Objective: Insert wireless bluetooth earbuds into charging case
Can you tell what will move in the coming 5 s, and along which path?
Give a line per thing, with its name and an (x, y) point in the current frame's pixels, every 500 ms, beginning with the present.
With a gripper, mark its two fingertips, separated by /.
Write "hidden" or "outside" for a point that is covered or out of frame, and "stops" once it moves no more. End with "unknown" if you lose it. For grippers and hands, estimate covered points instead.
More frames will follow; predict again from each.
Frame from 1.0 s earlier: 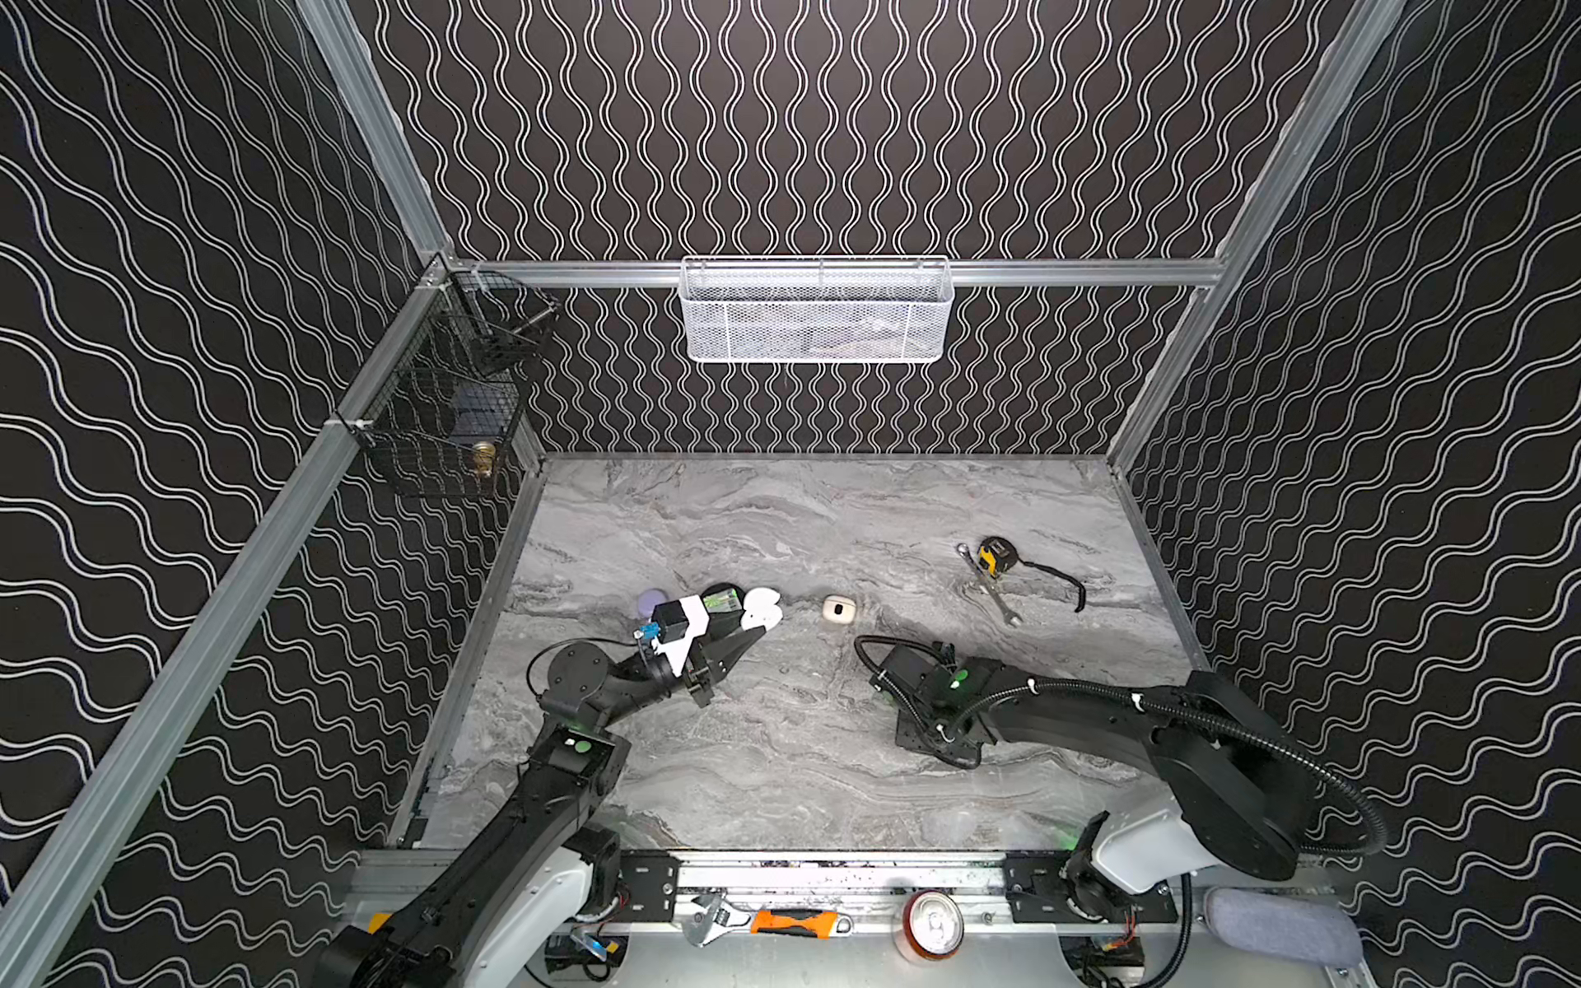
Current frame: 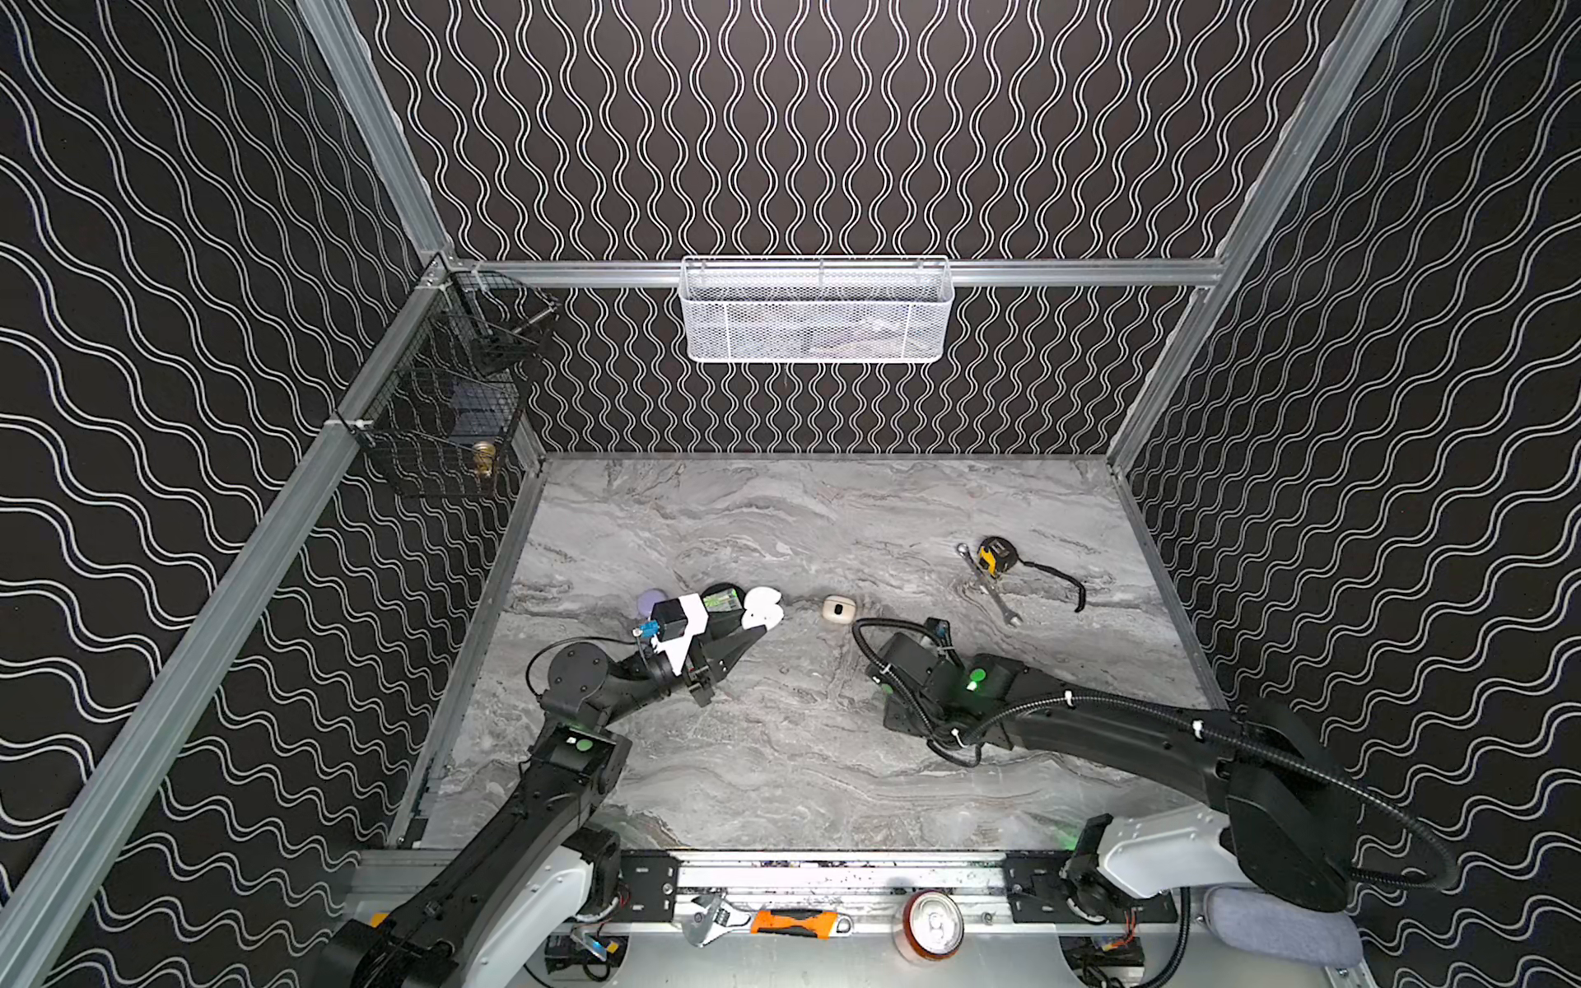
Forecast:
right gripper: (887, 724)/(894, 716) (860, 689)/(865, 680) (825, 609)/(836, 603) (797, 590)/(810, 584) (772, 590)/(784, 583) (762, 594)/(775, 587) (763, 597)/(775, 590) (765, 604)/(778, 594) (772, 596)/(787, 586) (780, 584)/(797, 574) (777, 584)/(795, 574)

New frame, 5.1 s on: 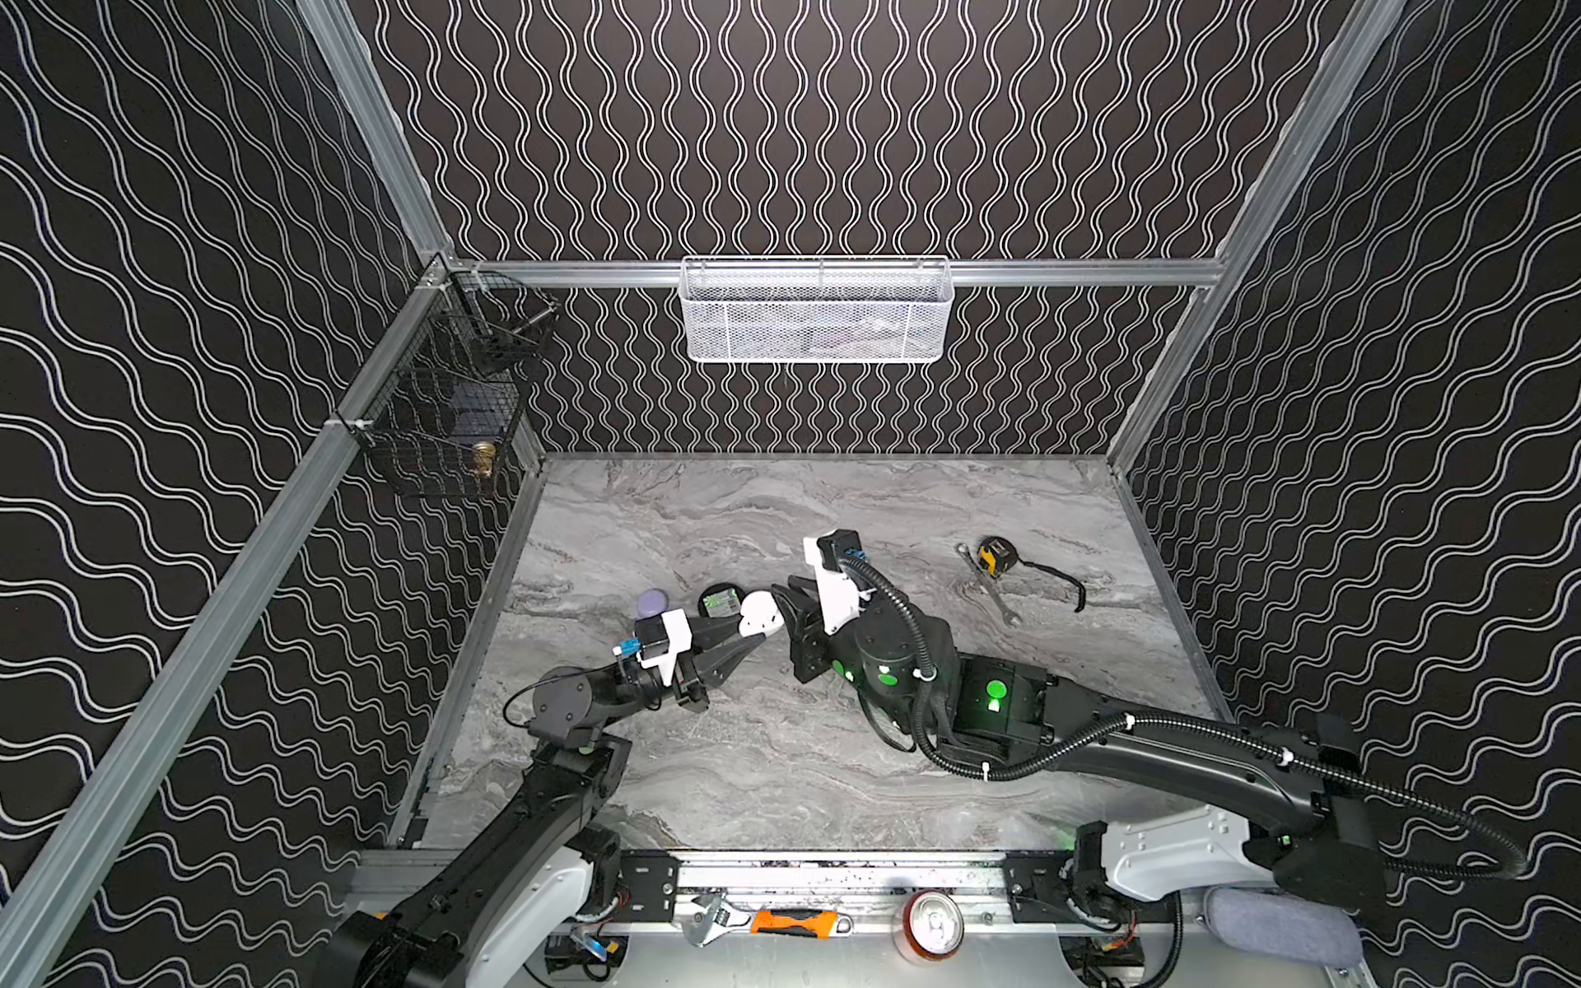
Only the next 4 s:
white round charging case: (761, 613) (762, 618) (764, 625) (768, 635) (779, 606) (792, 654) stops
left gripper: (766, 635)/(746, 617) (767, 639)/(747, 622) (769, 643)/(750, 626) (771, 647)/(754, 632) (781, 616)/(764, 604) (795, 663)/(784, 645) (755, 653)/(740, 639) (701, 624)/(680, 617) (647, 595)/(620, 595)
right gripper: (771, 590)/(788, 580) (788, 582)/(807, 572) (812, 575)/(833, 563) (783, 613)/(805, 590) (853, 576)/(859, 564) (907, 588)/(909, 568) (945, 600)/(951, 574) (982, 609)/(992, 579) (1018, 617)/(1033, 583)

